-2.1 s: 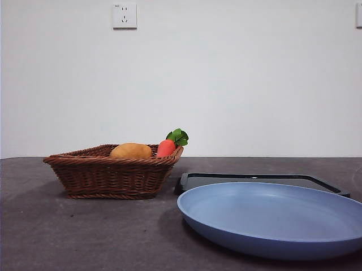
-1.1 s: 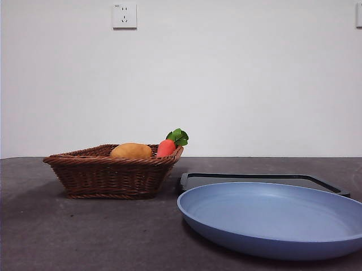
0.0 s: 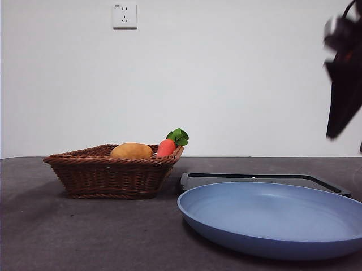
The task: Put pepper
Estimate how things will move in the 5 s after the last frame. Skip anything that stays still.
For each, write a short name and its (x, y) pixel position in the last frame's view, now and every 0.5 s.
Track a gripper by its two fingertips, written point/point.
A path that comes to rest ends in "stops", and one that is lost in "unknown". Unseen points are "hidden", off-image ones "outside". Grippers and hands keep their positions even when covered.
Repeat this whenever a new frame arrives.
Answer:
blue plate: (276, 219) (276, 219) (277, 206) (293, 137) (310, 82) (311, 80) (311, 80) (311, 80) (287, 92) (241, 115) (238, 118)
green pepper: hidden hidden hidden hidden hidden hidden hidden (114, 121) (141, 52) (203, 66) (215, 105)
toy carrot: (168, 147) (168, 147) (168, 147) (168, 147) (168, 147) (169, 147) (170, 147) (162, 130) (164, 147) stops
left gripper: outside outside outside (19, 39)/(43, 31) (90, 112)/(117, 105) (101, 158)/(123, 156) (102, 176)/(115, 175) (98, 130)/(113, 130) (124, 67)/(139, 59) (180, 83)/(198, 76) (187, 100)/(207, 93)
right gripper: (330, 139)/(361, 152) (317, 204)/(352, 207) (332, 194)/(340, 197) (349, 135)/(357, 140) outside outside outside outside (350, 86)/(356, 91) (302, 112)/(309, 116) (300, 113)/(306, 116)

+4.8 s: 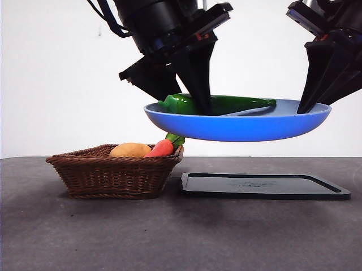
blue plate: (238, 119) (238, 116) (251, 133) (255, 161) (255, 175) stops
green pepper: (215, 106) (215, 103) (238, 124) (250, 156) (251, 171) stops
left gripper: (189, 120)/(209, 116) (182, 65)/(204, 52) outside outside outside outside outside outside outside outside outside
right gripper: (300, 113)/(306, 117) (301, 111)/(307, 115) (308, 130)/(314, 133) (303, 161)/(309, 162) (304, 165)/(312, 167) (308, 121)/(325, 127) outside outside outside outside outside

